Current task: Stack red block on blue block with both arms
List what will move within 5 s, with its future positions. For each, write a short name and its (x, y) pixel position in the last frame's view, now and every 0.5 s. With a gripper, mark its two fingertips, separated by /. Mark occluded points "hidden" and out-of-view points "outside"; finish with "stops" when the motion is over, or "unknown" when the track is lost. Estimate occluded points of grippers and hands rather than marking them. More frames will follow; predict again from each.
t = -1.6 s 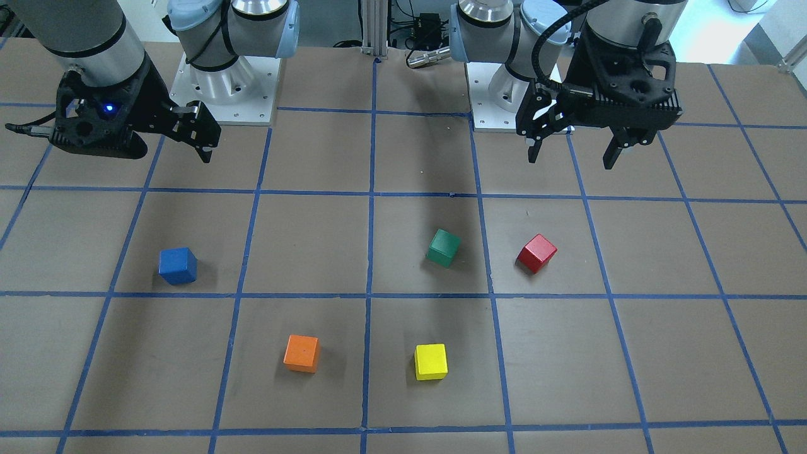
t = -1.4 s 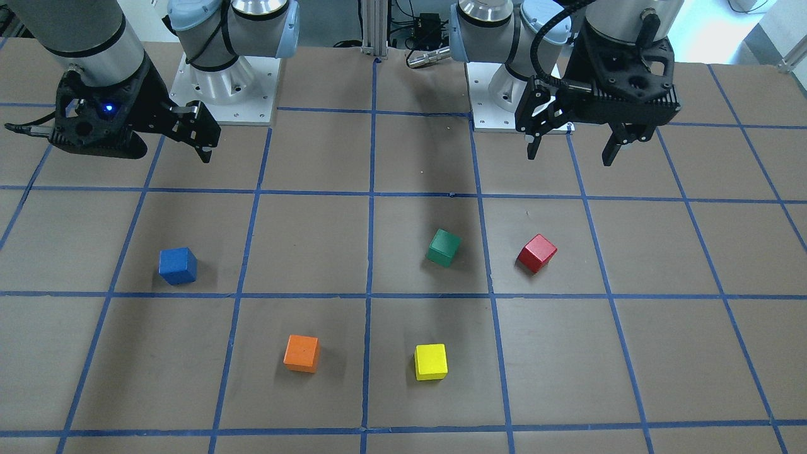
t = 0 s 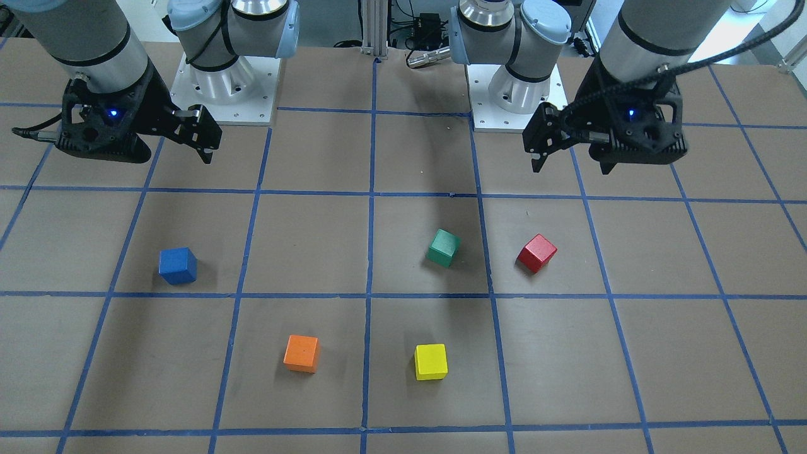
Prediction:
red block: (537, 253) (537, 253) (537, 253) (538, 256) (541, 264) (537, 272) (463, 276) (399, 282) (377, 292) (372, 294) (371, 294)
robot's left gripper: (601, 170)/(538, 168) (593, 216)/(540, 215) (582, 236)/(537, 240) (561, 237)/(523, 247) (548, 246)/(521, 253) (549, 262)/(524, 266) (482, 262)/(453, 259) (410, 273)/(381, 269) (392, 285)/(366, 283) (398, 288)/(352, 283) (434, 279)/(380, 271)

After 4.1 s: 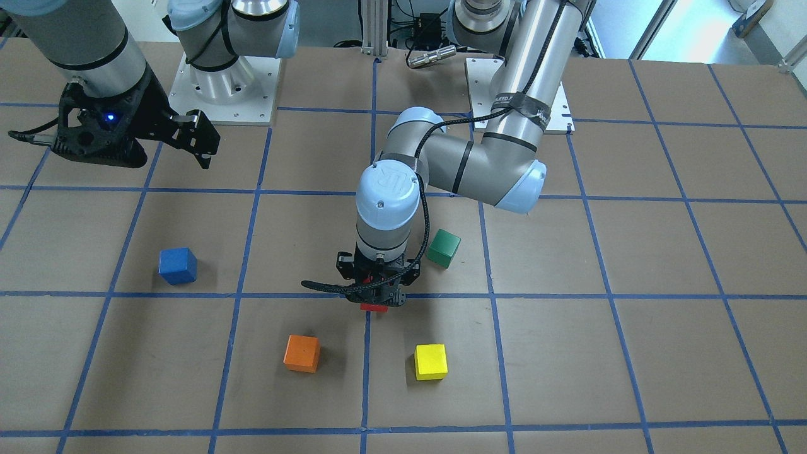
robot's left gripper: (391, 287)/(364, 284) (398, 289)/(351, 283) (452, 272)/(397, 263) (552, 205)/(489, 195) (578, 174)/(514, 167) stops
robot's right gripper: (206, 164)/(145, 158) (206, 168)/(145, 161) (209, 173)/(149, 166) (230, 215)/(170, 209) (314, 264)/(257, 262) (354, 282)/(302, 282) (377, 288)/(328, 289) (384, 296)/(338, 297) (395, 294)/(350, 294) (399, 290)/(356, 289) (389, 290)/(363, 289)

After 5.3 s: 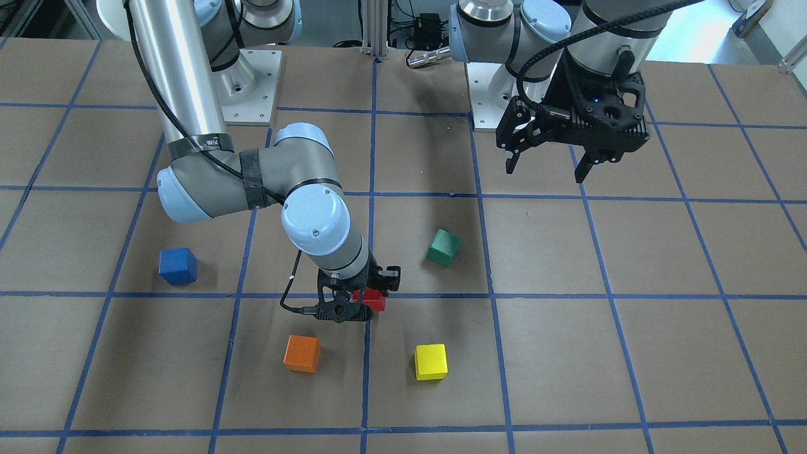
red block: (371, 295) (293, 274) (227, 256) (167, 239) (155, 244) (159, 250) (163, 252) stops
robot's right gripper: (386, 290)/(360, 289) (331, 278)/(302, 276) (236, 241)/(205, 240) (181, 228)/(151, 229) (174, 243)/(145, 246) (178, 246)/(149, 249) (183, 247)/(154, 250) (184, 248)/(155, 252) (183, 252)/(154, 256) (183, 252)/(154, 257) (189, 249)/(145, 255)

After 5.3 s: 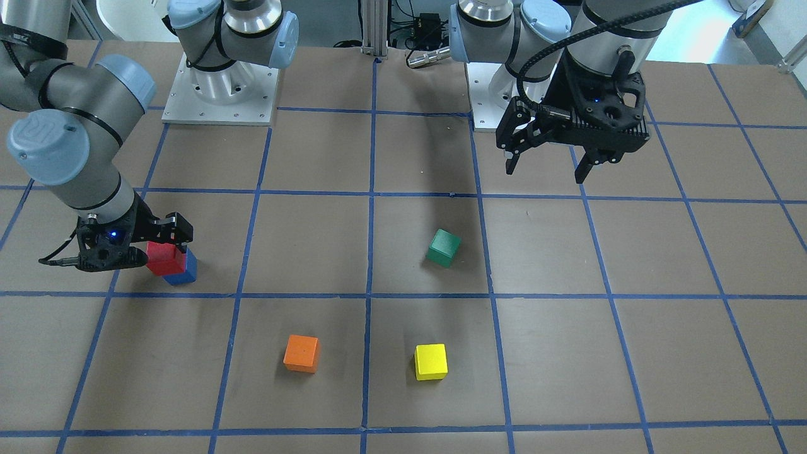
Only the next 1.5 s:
robot's right gripper: (184, 250)/(134, 256) (172, 217)/(117, 222) (199, 177)/(141, 180) (214, 166)/(153, 164)

